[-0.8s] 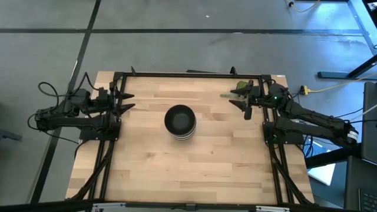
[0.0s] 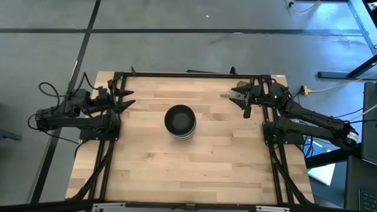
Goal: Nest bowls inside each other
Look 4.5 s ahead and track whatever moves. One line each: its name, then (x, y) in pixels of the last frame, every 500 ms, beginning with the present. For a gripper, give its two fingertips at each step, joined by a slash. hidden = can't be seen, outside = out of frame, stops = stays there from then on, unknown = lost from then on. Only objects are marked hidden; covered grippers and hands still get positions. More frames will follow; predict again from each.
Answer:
robot's left gripper: (134, 92)/(136, 100) (141, 97)/(143, 105) (137, 99)/(137, 107) (137, 100)/(137, 108) (141, 100)/(143, 107) (140, 97)/(143, 103) stops
robot's right gripper: (229, 98)/(231, 89) (230, 96)/(232, 88) (230, 105)/(230, 95) (233, 99)/(233, 90) (236, 86)/(240, 80) (235, 89)/(239, 83) stops

